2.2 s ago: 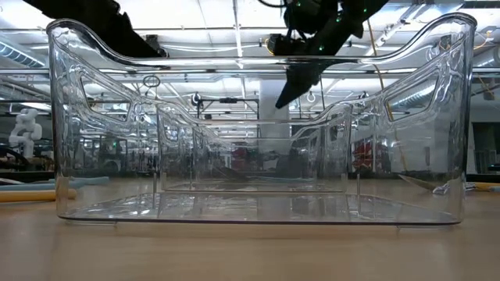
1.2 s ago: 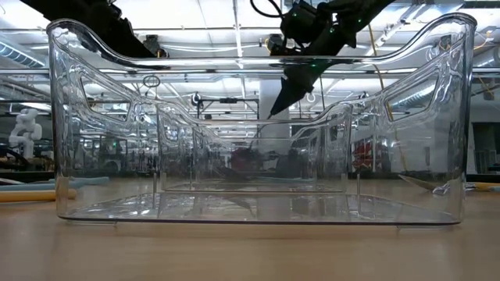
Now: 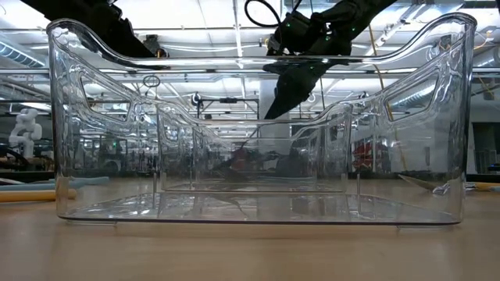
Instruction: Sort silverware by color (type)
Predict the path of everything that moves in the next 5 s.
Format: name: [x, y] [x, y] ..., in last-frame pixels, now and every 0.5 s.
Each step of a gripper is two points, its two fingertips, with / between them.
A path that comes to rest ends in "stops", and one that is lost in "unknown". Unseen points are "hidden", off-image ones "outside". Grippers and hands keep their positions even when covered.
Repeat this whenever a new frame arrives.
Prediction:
blue-handled utensil: [244, 145] [252, 148] [260, 168] [264, 178] stops
robot's left gripper: [162, 63]/[163, 64] [162, 63]/[163, 64] [162, 63]/[163, 64] [162, 63]/[163, 64] [162, 63]/[163, 64] [162, 64]/[163, 65] [162, 63]/[164, 63] [162, 65]/[163, 62] [160, 66]/[160, 61] [132, 78]/[128, 72] [117, 91]/[113, 84]
robot's right gripper: [265, 115]/[264, 116] [271, 120]/[271, 121] [274, 122]/[273, 123] [276, 124]/[276, 124] [271, 120]/[271, 120] [272, 74]/[271, 78] [312, 37]/[309, 44] [379, 13]/[370, 30] outside/[425, 10] [431, 37]/[415, 44] [475, 33]/[446, 49]

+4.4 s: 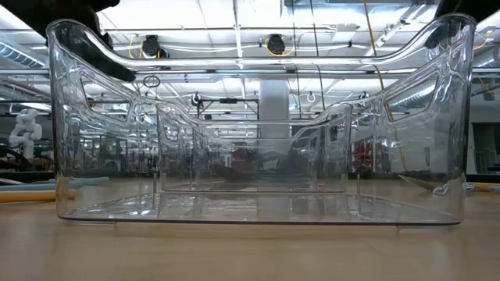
blue-handled utensil: [22, 187] [22, 187] [22, 187] [22, 187] [22, 187] [22, 187] [22, 187] [23, 187] [24, 187] [26, 184] [37, 171]
robot's left gripper: [136, 78]/[132, 73] [118, 87]/[114, 80] [111, 113]/[106, 109] [88, 132]/[89, 128] [73, 148]/[73, 147] [57, 164]/[59, 163] [51, 169]/[54, 168] [28, 192]/[28, 195] [28, 194]/[27, 195] [31, 193]/[30, 194] [55, 169]/[54, 169]
robot's right gripper: [432, 30]/[416, 38] [462, 33]/[436, 47] [477, 35]/[447, 51] [476, 35]/[447, 51] [475, 35]/[445, 51] [475, 35]/[445, 50] [458, 35]/[432, 48] stops

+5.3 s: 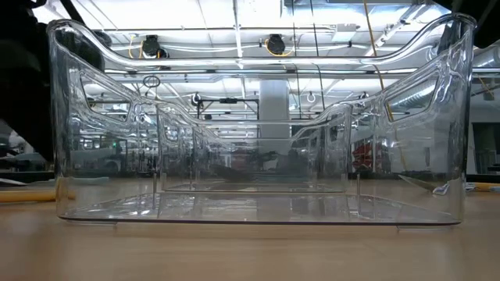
blue-handled utensil: [48, 156] [49, 144] [65, 83] [117, 29] [149, 41] [168, 42] [188, 36] [200, 43] [217, 62] [234, 89] [243, 95]
robot's left gripper: [61, 157]/[60, 158] [61, 157]/[59, 157] [87, 86]/[86, 86] [136, 25]/[135, 25] [170, 40]/[169, 40] [180, 46]/[179, 46] [202, 34]/[201, 34] [216, 37]/[215, 37] [225, 65]/[225, 65] [246, 89]/[245, 89] [253, 94]/[253, 94]
robot's right gripper: [459, 35]/[432, 47] [459, 35]/[432, 47] [460, 36]/[433, 48] [443, 40]/[418, 47] [409, 66]/[395, 65] [402, 68]/[390, 68] stops

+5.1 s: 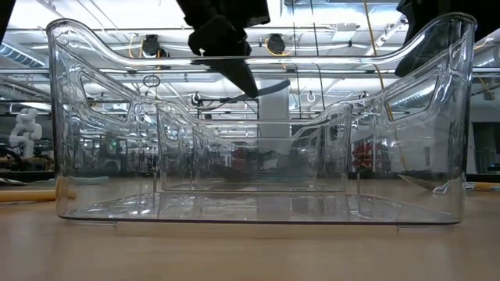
blue-handled utensil: [245, 96] [253, 113] [254, 138] [258, 156] [254, 168] [255, 175] [257, 181] stops
robot's left gripper: [254, 93]/[254, 94] [261, 110]/[261, 110] [260, 137]/[259, 137] [267, 150]/[267, 151] [267, 159]/[267, 159] [266, 167]/[266, 168] [270, 163]/[270, 167] [265, 124]/[264, 125] [201, 36]/[195, 31] [147, 50]/[138, 45] [131, 101]/[125, 99]

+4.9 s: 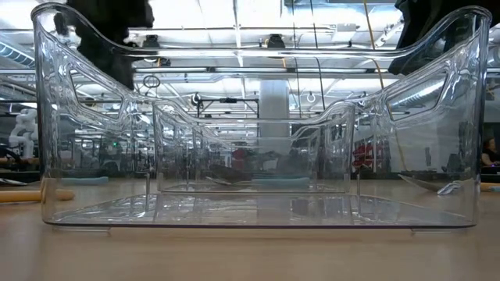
blue-handled spoon: [52, 182] [52, 182] [52, 182] [52, 182] [52, 182] [52, 182] [52, 182] [53, 181] [58, 178] stops
robot's left gripper: [134, 92]/[127, 89] [121, 120]/[119, 120] [108, 133]/[108, 135] [97, 144]/[99, 147] [99, 160]/[101, 164] [104, 166]/[105, 170] [97, 179]/[98, 184] [98, 183]/[98, 186] [104, 180]/[104, 181] [109, 174]/[109, 175] [109, 174]/[109, 174]
robot's right gripper: [395, 67]/[384, 66] [393, 68]/[382, 66] [380, 74]/[372, 71] stops

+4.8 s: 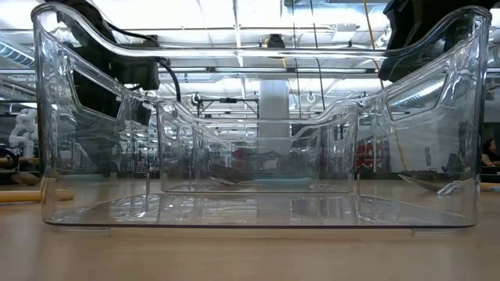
blue-handled spoon: [62, 178] [62, 180] [62, 181] [62, 181] [62, 181] [63, 181] [86, 176] [110, 149] [124, 125] [144, 84] [168, 43]
robot's left gripper: [109, 174]/[109, 175] [109, 173]/[109, 173] [104, 165]/[104, 167] [107, 167]/[109, 169] [98, 183]/[101, 186] [101, 187]/[101, 188] [119, 175]/[120, 176] [144, 147]/[145, 148] [150, 115]/[150, 115] [173, 72]/[173, 70] [195, 17]/[195, 14]

